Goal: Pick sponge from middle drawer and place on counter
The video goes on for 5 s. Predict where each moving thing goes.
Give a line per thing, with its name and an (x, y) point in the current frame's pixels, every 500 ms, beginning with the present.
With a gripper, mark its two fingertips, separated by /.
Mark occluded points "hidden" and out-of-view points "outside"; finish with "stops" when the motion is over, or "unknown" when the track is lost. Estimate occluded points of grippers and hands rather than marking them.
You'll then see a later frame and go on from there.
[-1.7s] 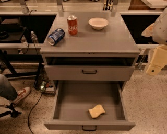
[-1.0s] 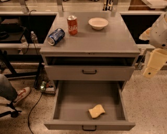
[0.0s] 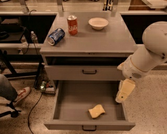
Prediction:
robot gripper: (118, 102)/(118, 68) (113, 104)/(116, 73) (106, 107)/(110, 80) (100, 110)/(105, 86) (100, 111)/(105, 87) (101, 112)/(107, 91) (101, 113)/(108, 94) (99, 116)/(106, 97) (97, 118)/(103, 98) (93, 116)/(99, 99) (91, 114)/(96, 101)

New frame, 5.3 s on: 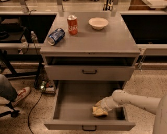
yellow sponge: (100, 110) (101, 109) (102, 103) (104, 98) (105, 97) (114, 88) (121, 81) (125, 73) (129, 65) (129, 53) (130, 47)
robot gripper: (93, 113)/(95, 105) (95, 111)/(97, 104) (96, 105)/(97, 98) (98, 100)/(99, 93) (100, 98)/(100, 92) (108, 90)/(109, 83) (115, 83)/(116, 76) (119, 75)/(120, 67) (122, 67)/(123, 60) (123, 55)/(124, 47) (123, 50)/(124, 41)

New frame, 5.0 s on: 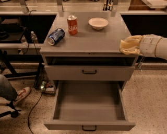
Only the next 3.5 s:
yellow sponge: (130, 47) (124, 44) (119, 40) (113, 37) (111, 35) (109, 34) stops
robot gripper: (123, 50)/(124, 41) (117, 46)/(119, 38) (112, 42)/(114, 34) (107, 38)/(109, 31) (104, 36)/(107, 30) (103, 35)/(106, 27) (102, 35)/(108, 23) (101, 40)/(116, 16)

